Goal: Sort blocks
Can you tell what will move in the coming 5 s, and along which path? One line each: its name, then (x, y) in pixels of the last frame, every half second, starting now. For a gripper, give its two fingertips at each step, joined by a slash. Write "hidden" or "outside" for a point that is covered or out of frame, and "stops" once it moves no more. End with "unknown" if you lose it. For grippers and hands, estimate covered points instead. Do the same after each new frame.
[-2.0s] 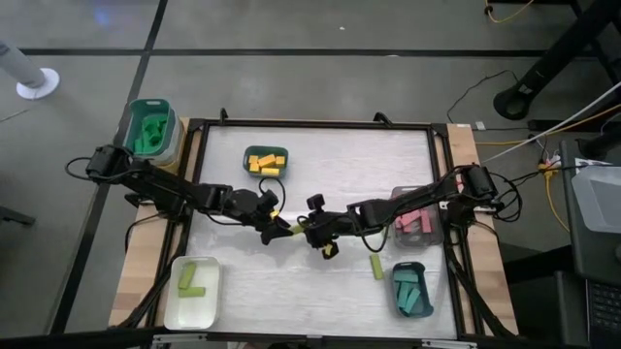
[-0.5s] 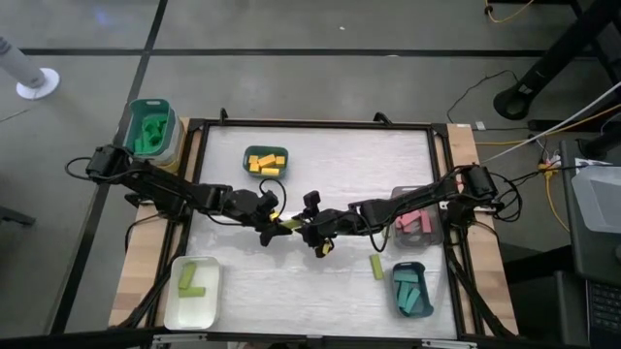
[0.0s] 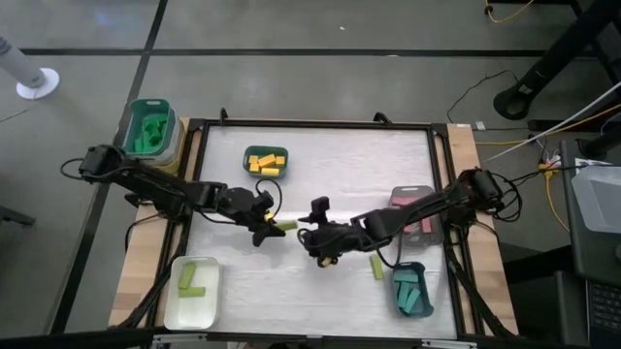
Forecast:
lime green block: (285, 226) (238, 260) (203, 278) (196, 278) stops
lime green block: (376, 267) (376, 267) (376, 267) (376, 267) (378, 267) (379, 268) hidden hidden hidden (284, 233) (284, 234)
robot's left gripper: (285, 232)/(286, 234) (236, 264)/(236, 266) (191, 286)/(194, 288) (187, 280)/(193, 282) (207, 278)/(210, 282) (209, 277)/(212, 280) (217, 271)/(219, 275) (239, 257)/(239, 263) (255, 225)/(257, 231) (276, 222)/(277, 229) (281, 223)/(282, 231)
robot's right gripper: (300, 233)/(299, 219) (337, 270)/(335, 255) (347, 272)/(345, 257) (356, 270)/(357, 255) (373, 263)/(381, 252) (373, 269)/(381, 259) (377, 265)/(380, 261) (350, 266)/(352, 261) (308, 257)/(308, 252) (276, 234)/(276, 228) (277, 237)/(276, 232)

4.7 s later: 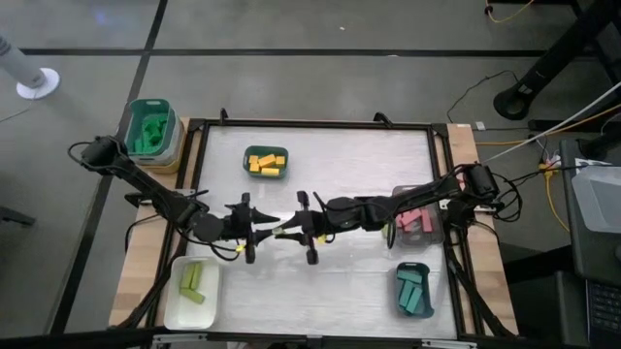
lime green block: (279, 232) (288, 235) (283, 233) (281, 234) (278, 234) (277, 237) (275, 240) (245, 280) (212, 286) (206, 280) (207, 279)
robot's left gripper: (280, 221)/(281, 229) (280, 228)/(280, 236) (278, 237)/(277, 245) (280, 231)/(280, 239) (282, 230)/(282, 239) (282, 233)/(282, 236) (280, 237)/(280, 240) (246, 290)/(245, 293) (200, 295)/(201, 297) (195, 284)/(197, 286) (195, 283)/(197, 285)
robot's right gripper: (275, 233)/(274, 228) (283, 240)/(282, 235) (279, 237)/(278, 231) (277, 238)/(276, 232) (274, 237)/(273, 231) (274, 237)/(273, 231) (277, 242)/(275, 231) (307, 243)/(304, 230) (334, 243)/(333, 231) (346, 242)/(347, 230) (346, 242)/(347, 230)

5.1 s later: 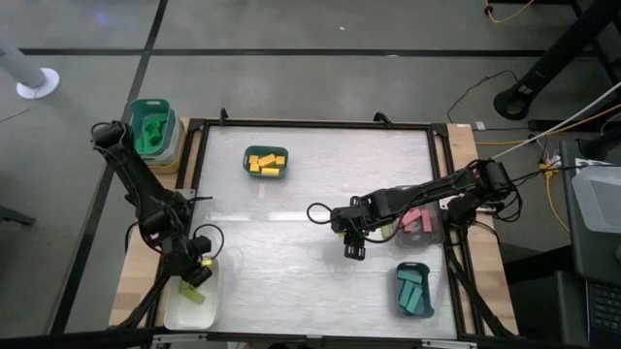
robot's left gripper: (195, 283)/(198, 285) (195, 281)/(201, 287) (198, 279)/(204, 285) (198, 279)/(204, 285) (202, 277)/(208, 283) (206, 288)/(209, 294) (212, 293)/(213, 299) (213, 291)/(215, 298) (224, 284)/(226, 290) (255, 242)/(258, 246) (271, 220)/(276, 221)
robot's right gripper: (346, 242)/(347, 230) (351, 236)/(356, 225) (371, 229)/(379, 221) (375, 226)/(383, 219) (379, 225)/(388, 217) (377, 229)/(386, 222) (358, 236)/(365, 227) (355, 236)/(362, 228) (354, 238)/(360, 230) (343, 237)/(346, 232) (301, 240)/(302, 233)

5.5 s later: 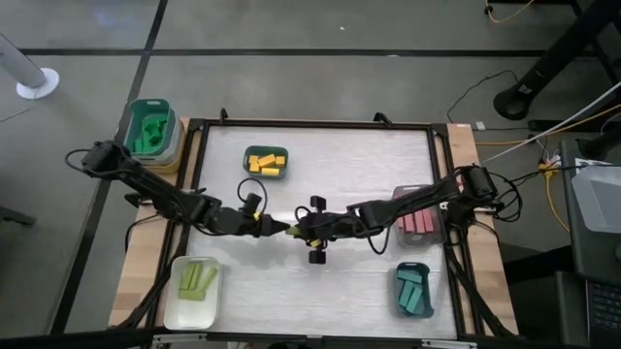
lime green block: (297, 231) (296, 230) (295, 229) (286, 234) (265, 247) (244, 261) (220, 269) (211, 275) (212, 280) stops
robot's left gripper: (286, 226)/(290, 226) (287, 230)/(292, 231) (290, 226)/(295, 227) (293, 226)/(294, 227) (288, 228)/(289, 229) (245, 251)/(245, 252) (198, 274)/(200, 275) (199, 271)/(201, 273) (242, 221)/(242, 226) (244, 178)/(248, 182) (221, 160)/(225, 163)
robot's right gripper: (295, 235)/(295, 228) (294, 234)/(295, 227) (293, 234)/(293, 227) (293, 235)/(294, 227) (292, 244)/(292, 230) (314, 231)/(314, 216) (355, 208)/(357, 192) (370, 211)/(373, 198) (379, 211)/(380, 199) (386, 210)/(387, 199) (399, 205)/(400, 193)

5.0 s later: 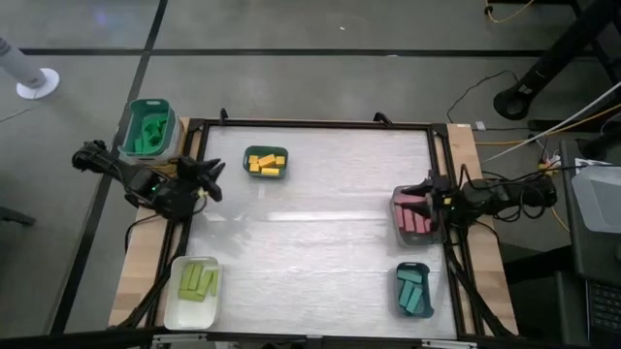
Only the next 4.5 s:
robot's left gripper: (221, 160)/(225, 163) (250, 202)/(251, 206) (248, 181)/(249, 186) (241, 180)/(242, 185) (243, 185)/(244, 190) (244, 186)/(245, 191) stops
robot's right gripper: (399, 205)/(400, 193) (401, 203)/(401, 191) (401, 203)/(401, 190) (401, 204)/(401, 192) (399, 207)/(398, 194) (392, 217)/(390, 203) stops

